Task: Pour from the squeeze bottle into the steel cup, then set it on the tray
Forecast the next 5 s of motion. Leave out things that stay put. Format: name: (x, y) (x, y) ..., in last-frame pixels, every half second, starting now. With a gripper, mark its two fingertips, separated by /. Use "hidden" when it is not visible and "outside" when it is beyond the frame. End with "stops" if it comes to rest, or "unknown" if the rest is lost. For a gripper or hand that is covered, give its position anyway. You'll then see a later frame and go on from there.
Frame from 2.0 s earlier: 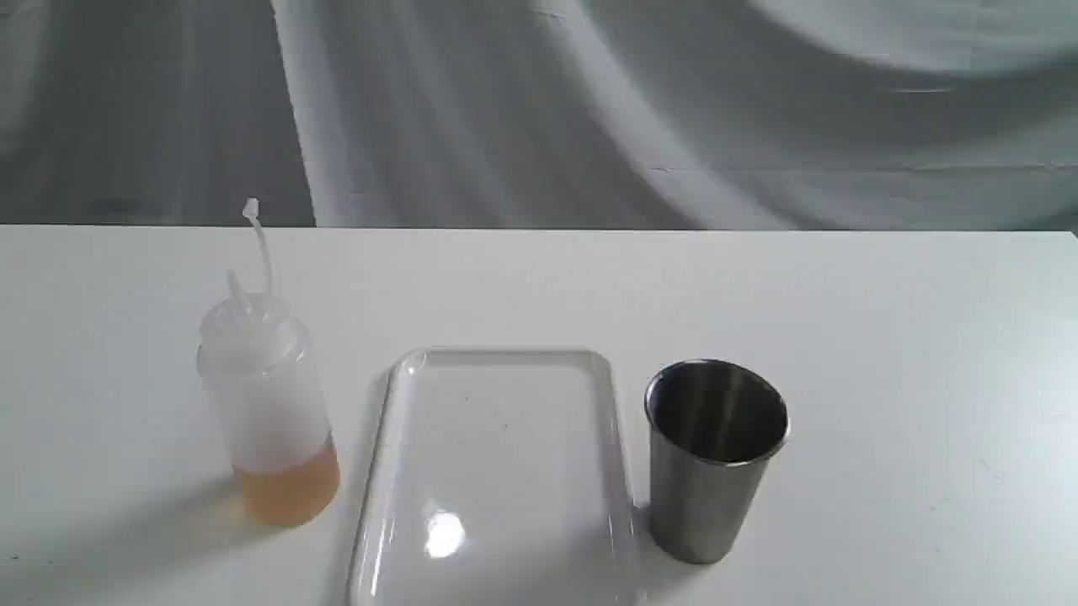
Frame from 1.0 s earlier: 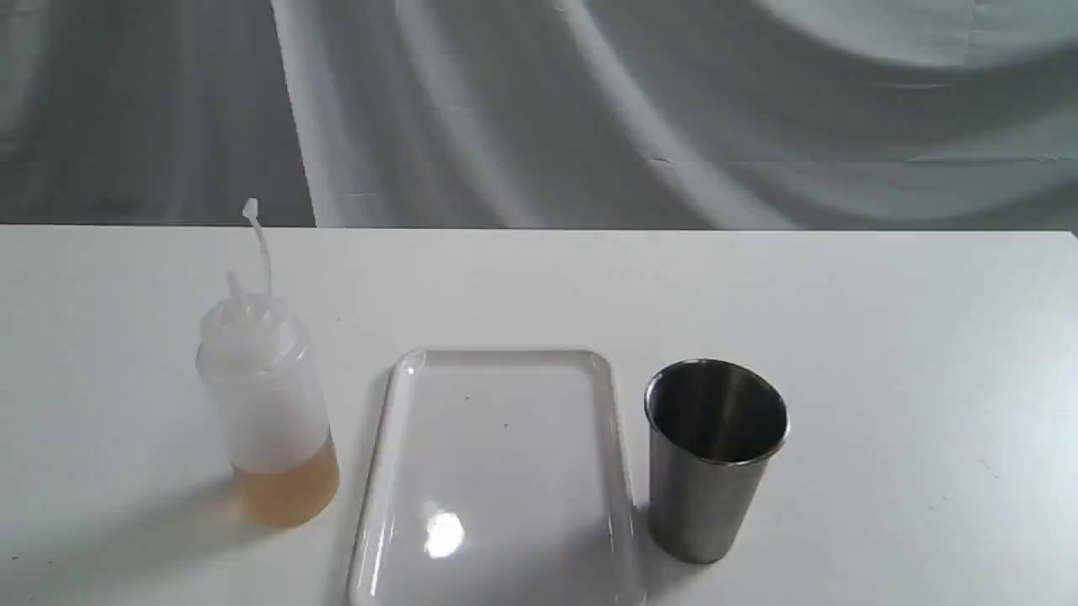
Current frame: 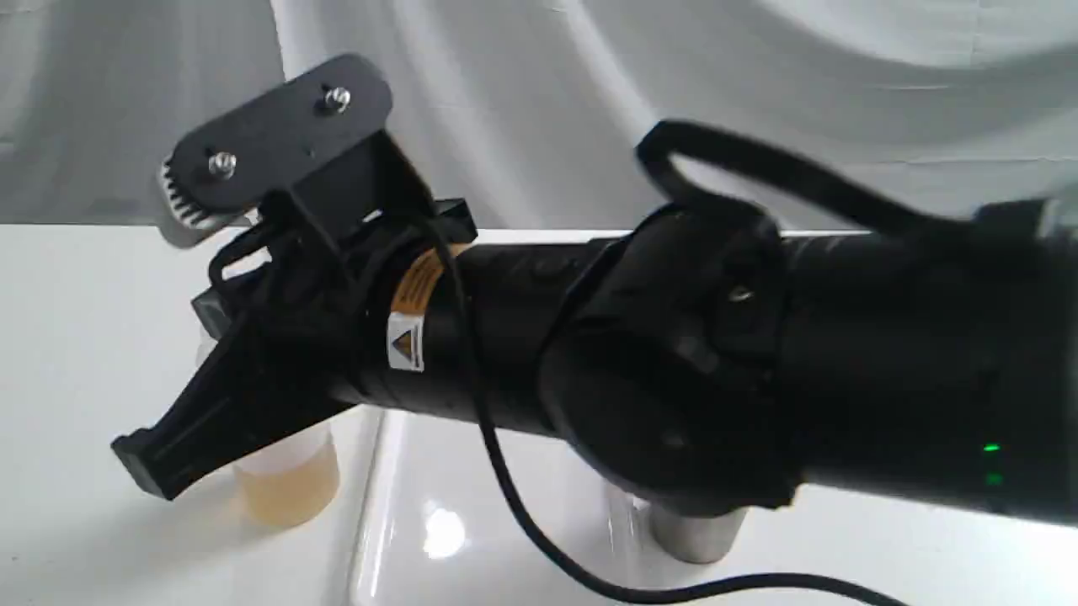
robot's right gripper: (216, 320)/(216, 320) (267, 452)/(267, 452) (312, 494)/(312, 494) (311, 484)/(320, 478) (248, 530)/(386, 433) (253, 524)/(394, 435) (238, 498)/(378, 416) (198, 484)/(335, 402) (219, 476)/(352, 398) (225, 472)/(357, 395) (198, 467)/(330, 389)

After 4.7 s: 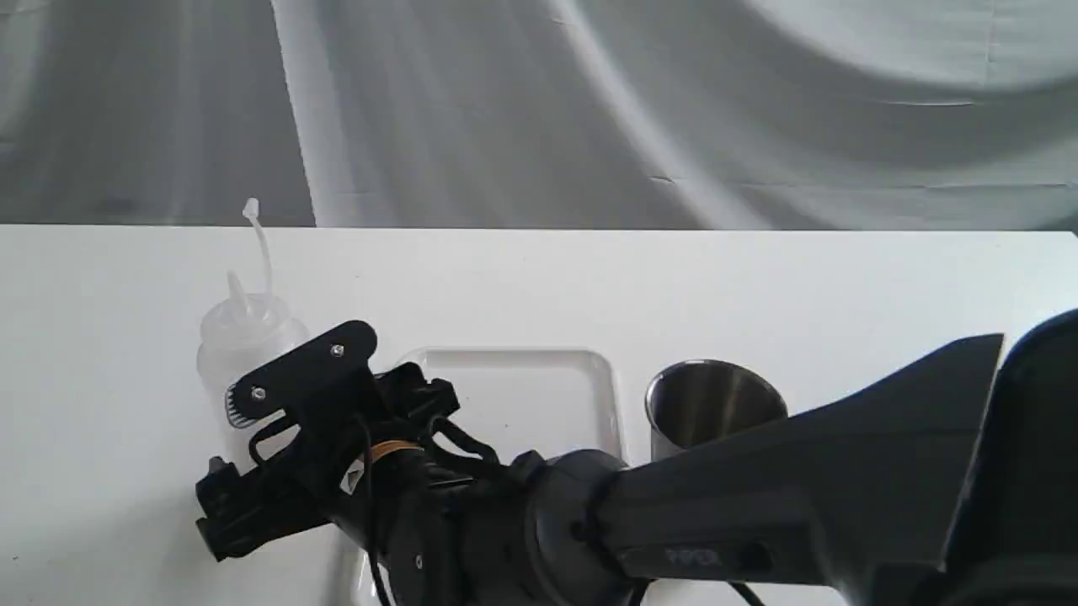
translucent squeeze bottle with amber liquid: (268, 406) (262, 410) (256, 415) (232, 385) (297, 262) (563, 120) (857, 186) (930, 241) (949, 285) (948, 313) (926, 320)
robot's right gripper: (226, 470)/(357, 393) (197, 474)/(328, 395) (219, 472)/(314, 413) (174, 432)/(269, 368) (261, 348)/(346, 275) (546, 178)/(639, 110) (847, 247)/(959, 168) (953, 349)/(1055, 258) (982, 350)/(1076, 248) (974, 406)/(1032, 300) (976, 406)/(1021, 299)

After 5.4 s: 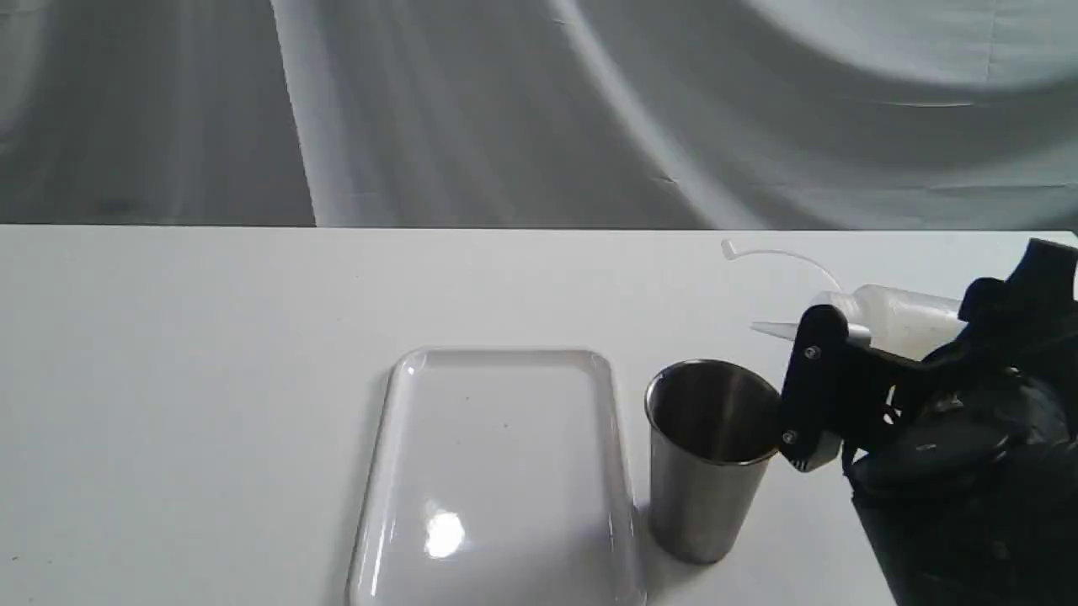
robot's right gripper: (983, 418)/(1021, 310) (983, 418)/(1021, 310) (991, 437)/(1032, 330) (997, 434)/(1020, 323) (1002, 418)/(999, 304) (1002, 399)/(981, 287) (1006, 391)/(970, 282) (1005, 379)/(959, 272) (1007, 378)/(957, 273) (994, 381)/(970, 270) (980, 400)/(1006, 291)

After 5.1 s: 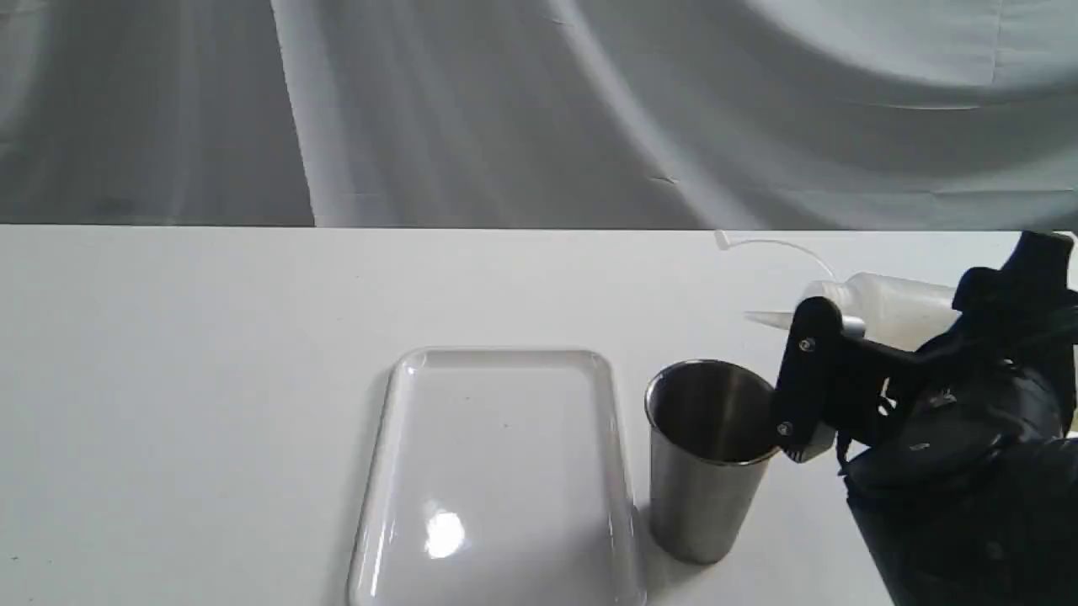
translucent squeeze bottle with amber liquid: (937, 327) (957, 325) (990, 328) (1044, 269) (1061, 273) (1056, 256) (1052, 240) (997, 211) (744, 131) (525, 98) (437, 249)
robot's right gripper: (977, 403)/(1014, 297) (960, 408)/(1051, 328) (944, 379)/outside (980, 325)/outside (1010, 293)/outside (1014, 298)/outside (1014, 297)/outside (943, 187)/outside outside (454, 142)/(560, 110) (387, 325)/(473, 280)

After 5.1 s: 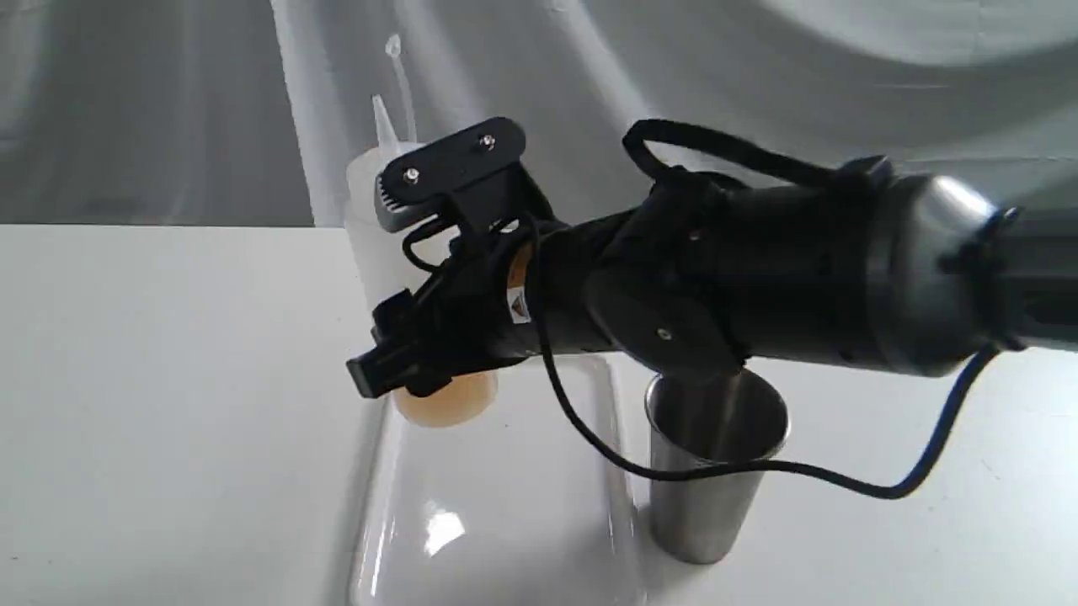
translucent squeeze bottle with amber liquid: (419, 279) (425, 351) (467, 370) (469, 379) (465, 391) (461, 408) (460, 416) (460, 416) (461, 417) (465, 426) (467, 429)
robot's right gripper: (388, 350)/(470, 302) (399, 424)/(470, 361) (435, 425)/(511, 375) (440, 429)/(516, 383) (429, 444)/(507, 398) (430, 459)/(508, 413) (431, 468)/(508, 422) (431, 469)/(509, 422) (430, 471)/(510, 423) (418, 479)/(520, 417) (409, 471)/(523, 404)

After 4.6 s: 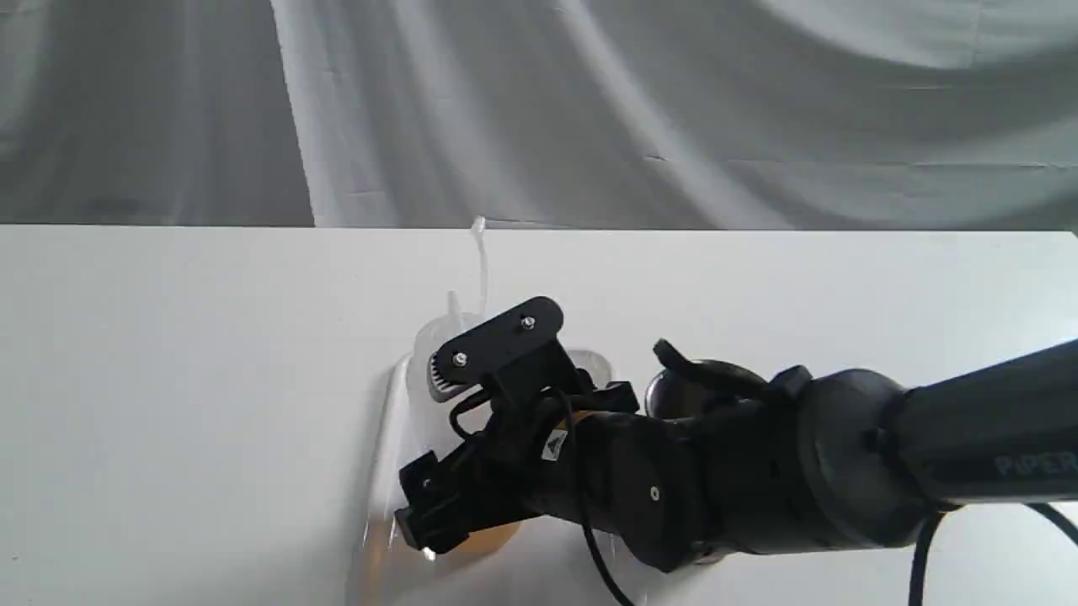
robot's right gripper: (415, 481)/(522, 416) (405, 454)/(521, 388) (391, 386)/(516, 322) (383, 285)/(524, 224) (445, 97)/(622, 11) (878, 233)/(959, 127) outside outside outside outside outside

